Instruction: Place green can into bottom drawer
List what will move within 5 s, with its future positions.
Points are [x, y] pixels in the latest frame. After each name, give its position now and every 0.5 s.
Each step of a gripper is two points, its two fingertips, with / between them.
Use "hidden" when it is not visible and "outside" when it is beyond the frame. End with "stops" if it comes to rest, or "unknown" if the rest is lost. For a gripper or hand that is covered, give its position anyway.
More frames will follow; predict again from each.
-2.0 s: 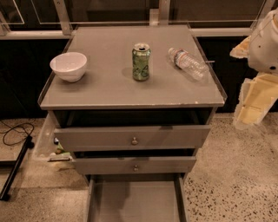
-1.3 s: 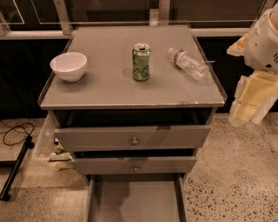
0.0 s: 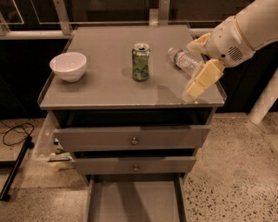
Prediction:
robot gripper: [186, 99]/[188, 46] [181, 99]/[183, 46] [169, 99]/[171, 47] [159, 96]/[166, 47] [152, 95]/[163, 50] [146, 86]/[159, 47] [139, 78]/[154, 45] [135, 71]/[149, 46] [134, 66]/[143, 50] [134, 65]/[143, 51] [135, 64]/[144, 51]

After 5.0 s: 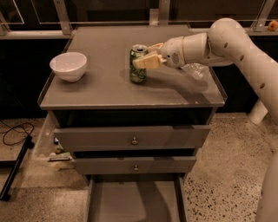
green can: [139, 64] [140, 64] [146, 63] [159, 78] [172, 94] [173, 117] [174, 129] [172, 134] [166, 149] [163, 170] [161, 183]
robot gripper: [135, 64]/[144, 51] [136, 64]/[145, 50] [142, 64]/[152, 48] [155, 81]/[166, 63] [167, 98]/[180, 78] [167, 122]/[179, 102] [168, 134]/[179, 114] [166, 139]/[177, 119] [161, 153]/[172, 134] [158, 174]/[167, 156] [156, 187]/[165, 170]

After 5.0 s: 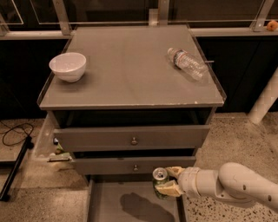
green can: [161, 183] [161, 187] [158, 191] [154, 193] [150, 196] [149, 198] [147, 200] [149, 197] [152, 193] stops
robot gripper: [156, 187]/[165, 170] [156, 191]/[165, 174] [154, 194]/[162, 179] [149, 197]/[159, 183] [145, 200]/[155, 187] [144, 202]/[154, 189] [142, 203]/[152, 191] [144, 200]/[153, 188] [147, 196]/[156, 184] stops

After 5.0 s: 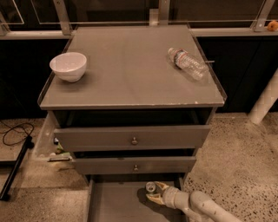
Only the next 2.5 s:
green can: [151, 191] [148, 197] [146, 200] [144, 202] stops
robot gripper: [147, 196]/[156, 183] [144, 201]/[152, 188] [141, 205]/[150, 192] [140, 207]/[149, 194] stops

